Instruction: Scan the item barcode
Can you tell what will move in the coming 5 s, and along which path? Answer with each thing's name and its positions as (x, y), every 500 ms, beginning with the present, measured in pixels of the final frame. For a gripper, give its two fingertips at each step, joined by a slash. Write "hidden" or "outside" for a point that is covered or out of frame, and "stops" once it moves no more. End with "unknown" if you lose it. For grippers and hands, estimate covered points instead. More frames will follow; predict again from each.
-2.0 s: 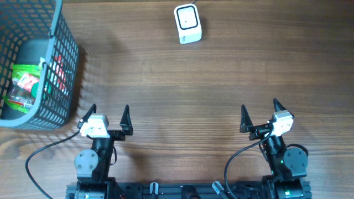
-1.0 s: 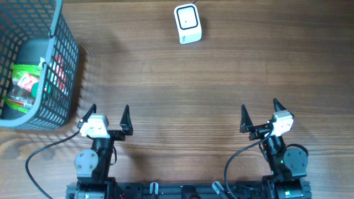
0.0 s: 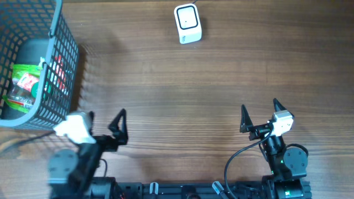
green-lidded jar: (40, 90) hidden (40, 90) (40, 90) hidden hidden (59, 55) (163, 84) (189, 103) stops
robot's left gripper: (95, 110)/(123, 109) (57, 54)/(92, 40) (2, 84)/(19, 56) (30, 105)/(47, 82) (39, 103)/(52, 85) (37, 97)/(46, 84) (35, 51)/(50, 35) (169, 96)/(185, 94) (174, 103)/(200, 100) (17, 46)/(42, 19) (18, 106)/(31, 82)

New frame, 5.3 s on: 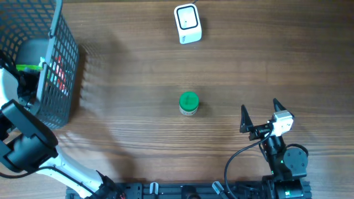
green snack bag: (25, 88) (25, 88) (25, 88) (25, 89) (25, 89) (18, 68) (65, 58) (150, 87) (154, 85) stops
small pink packet: hidden (32, 90) (32, 87) hidden hidden hidden (78, 85) (143, 110) (140, 113) stops
robot's left gripper: (28, 106)/(41, 82) (20, 111)/(33, 87) (23, 102)/(36, 78) (30, 110)/(43, 87) (31, 110)/(39, 96) (12, 88)/(13, 86) (93, 61)/(95, 60) (141, 101)/(154, 99) (131, 92)/(156, 89) outside/(12, 19) (37, 69)/(58, 53)

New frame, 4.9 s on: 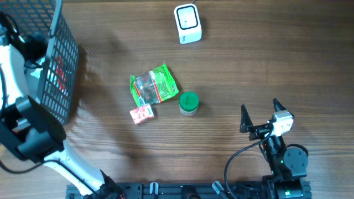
teal packet: (46, 70) (46, 72) (46, 72) (51, 74) (51, 73) (52, 72) (48, 68) (55, 67) (115, 91) (164, 110) (163, 109)
red stick sachet: (60, 74) (61, 77) (62, 78) (64, 85) (53, 86) (43, 88) (41, 83) (49, 81) (110, 111) (159, 135) (158, 137)
robot's left gripper: (28, 65)/(49, 48) (46, 74)/(66, 60) (46, 72)/(65, 60) (63, 71)/(65, 70) (38, 66)/(38, 66) (35, 76)/(54, 58) (45, 82)/(59, 68) (4, 37)/(4, 36) (147, 94)/(148, 94) (137, 89)/(160, 85) (75, 79)/(100, 63)

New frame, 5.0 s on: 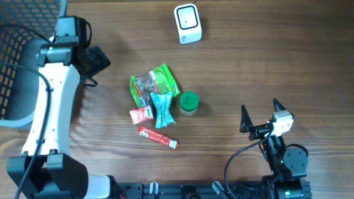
green-lidded jar: (189, 103) (189, 103) (189, 103) (189, 103) (189, 103) (188, 103) (190, 104) (193, 105) (194, 106) (200, 106) (209, 73)
robot's right gripper: (243, 106)/(272, 100) (242, 107)/(269, 102) (250, 69)/(284, 69) (188, 94)/(212, 96) (180, 98)/(202, 101) (179, 102)/(200, 104) (182, 103)/(201, 103) (184, 107)/(209, 104) (185, 106)/(205, 105) (194, 101)/(212, 102) (198, 91)/(214, 97)

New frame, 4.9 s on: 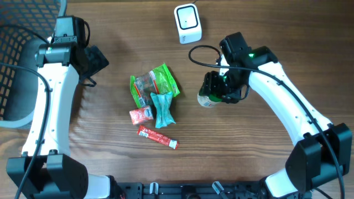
green-lidded jar: (210, 98) (206, 23) hidden hidden hidden (267, 97) hidden (264, 99) stops
teal packet: (163, 109) (163, 109) (163, 109) (168, 109) (173, 108) (185, 105) (202, 99) (203, 99) (204, 99) stops
robot's right gripper: (201, 93)/(217, 98) outside outside (255, 96)/(273, 102) (162, 112)/(175, 108) (191, 106)/(191, 106) (205, 99)/(218, 99) (200, 101)/(200, 101) (198, 104)/(198, 104) (192, 99)/(193, 99) (210, 106)/(210, 106)

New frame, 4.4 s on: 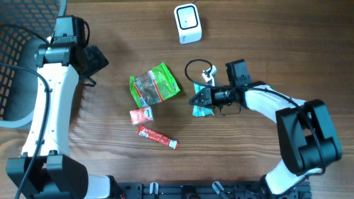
green-lidded jar: (267, 97) (266, 98) (266, 99) (273, 98) hidden (277, 97) stops
teal packet: (204, 99) (206, 100) (208, 100) (209, 101) (211, 101) (213, 105) (215, 110) (213, 110) (216, 109) (207, 105) (220, 66)
robot's right gripper: (191, 101)/(191, 101) (209, 106)/(209, 106) (203, 101)/(203, 101) (205, 105)/(205, 105) (220, 89)/(231, 89) (211, 93)/(221, 92) (225, 118)/(232, 119) (212, 126)/(218, 127) (220, 97)/(236, 94) (216, 104)/(217, 103) (222, 90)/(224, 91)

